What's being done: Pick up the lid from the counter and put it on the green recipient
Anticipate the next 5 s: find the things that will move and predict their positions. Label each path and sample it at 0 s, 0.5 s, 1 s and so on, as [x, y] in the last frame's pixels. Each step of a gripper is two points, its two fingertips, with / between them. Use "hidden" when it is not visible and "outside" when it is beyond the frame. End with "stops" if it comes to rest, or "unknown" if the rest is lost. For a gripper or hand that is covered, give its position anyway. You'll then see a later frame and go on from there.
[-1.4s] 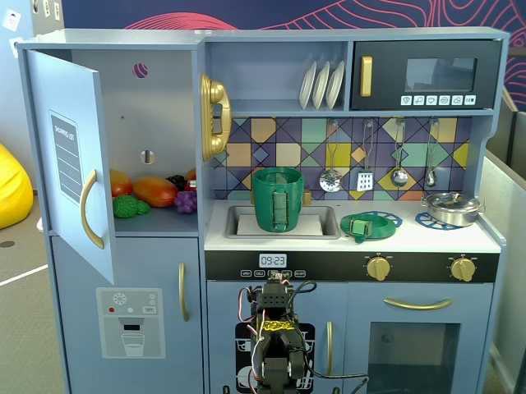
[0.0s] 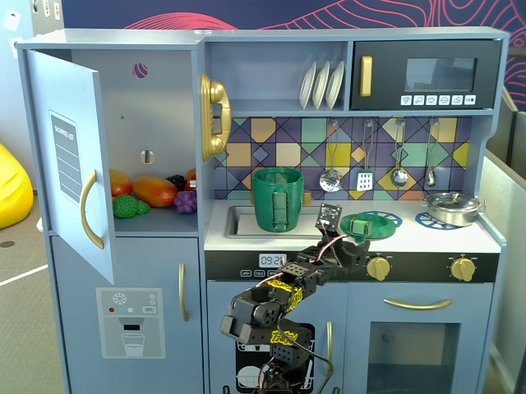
green plastic lid: [368, 227] [368, 227] [368, 227] [367, 227] [364, 196] [334, 165] [313, 166] [291, 167] [278, 170] [278, 174] [278, 174]
black robot gripper: [345, 243]/[368, 241] [348, 232]/[372, 235] [356, 225]/[379, 229] [356, 224]/[369, 226] [352, 197]/[367, 198] [326, 167]/[340, 168] [306, 168]/[320, 169] [285, 169]/[299, 170] [273, 172]/[287, 172] [272, 178]/[291, 178] [270, 195]/[295, 196]

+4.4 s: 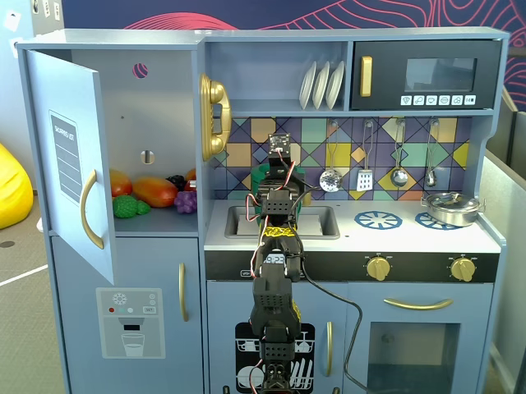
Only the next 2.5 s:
black robot gripper: [272, 175]/[290, 175] [271, 191]/[294, 192] [271, 220]/[294, 221] [276, 274]/[286, 274] [275, 284]/[282, 284] [273, 284]/[280, 284]

